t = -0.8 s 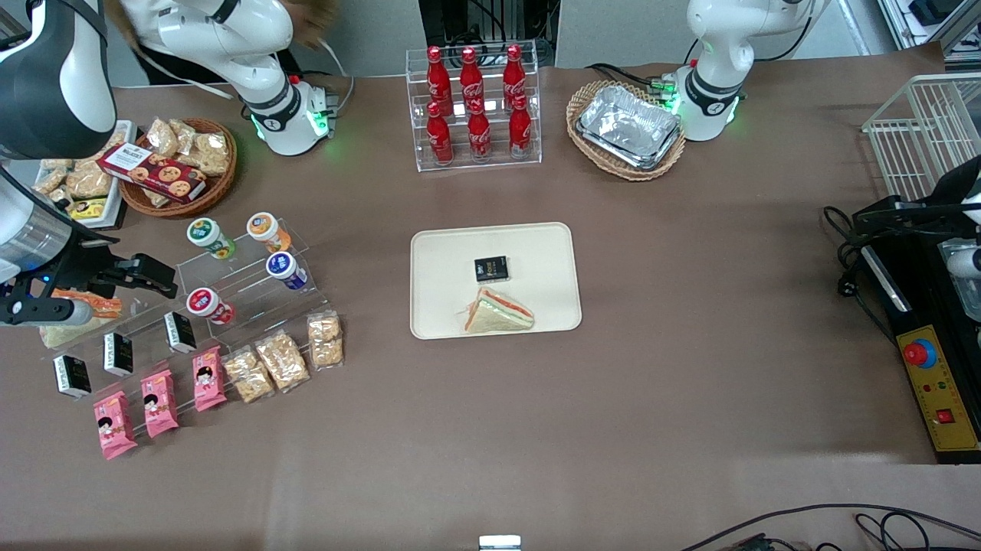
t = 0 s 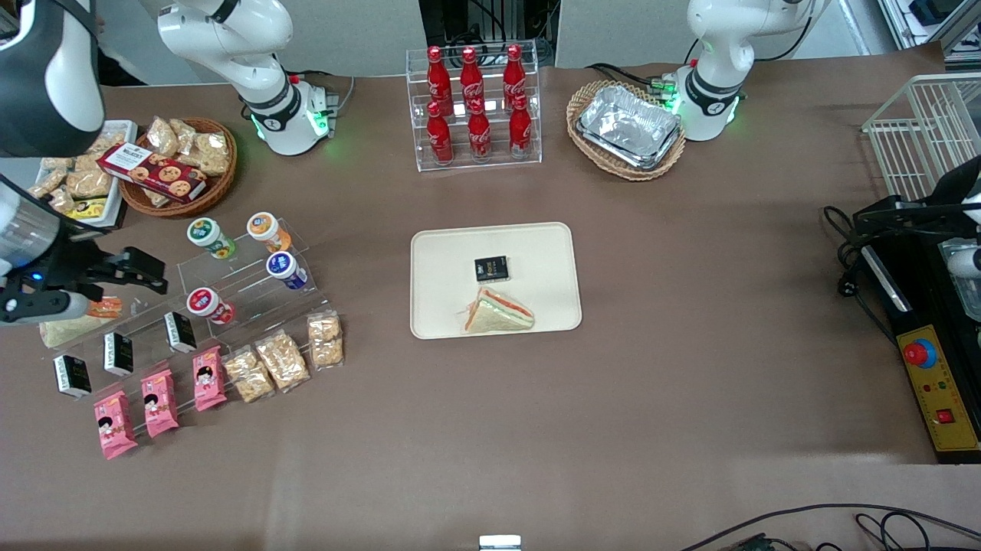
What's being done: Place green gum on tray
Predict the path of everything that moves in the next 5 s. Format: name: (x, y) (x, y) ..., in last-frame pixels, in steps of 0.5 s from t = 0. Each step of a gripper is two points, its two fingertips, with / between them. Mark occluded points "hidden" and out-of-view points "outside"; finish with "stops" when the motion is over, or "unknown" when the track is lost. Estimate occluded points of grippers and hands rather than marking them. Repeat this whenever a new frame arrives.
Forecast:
green gum bottle: (210, 237) (210, 237) (210, 237) (210, 237) (210, 237) (210, 237) (210, 237) (210, 237) (209, 239) (174, 240) (132, 230)
gripper: (105, 296)/(163, 289) (74, 273)/(132, 263) (98, 249)/(151, 237) (134, 250)/(182, 239) (161, 255)/(206, 245) (173, 246)/(215, 237) (180, 246)/(222, 237) (192, 246)/(222, 240) (194, 247)/(218, 243) (158, 245)/(185, 241) (106, 233)/(137, 228)

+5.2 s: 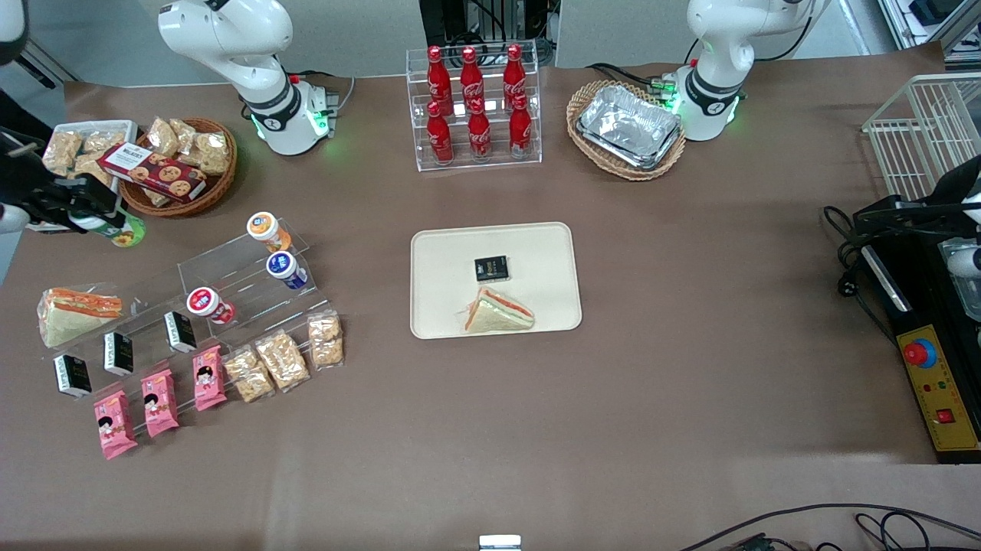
green gum bottle: (118, 227) (188, 228) (298, 225) (364, 239) (415, 252) (430, 258) stops
gripper: (91, 229)/(123, 224) (163, 228)/(197, 225) (279, 220)/(311, 222) (368, 239)/(395, 244) (406, 254)/(429, 260) (426, 257)/(447, 263) (418, 256)/(451, 266) (416, 259)/(451, 270) (405, 256)/(441, 268) (386, 239)/(429, 251) (326, 237)/(380, 240)

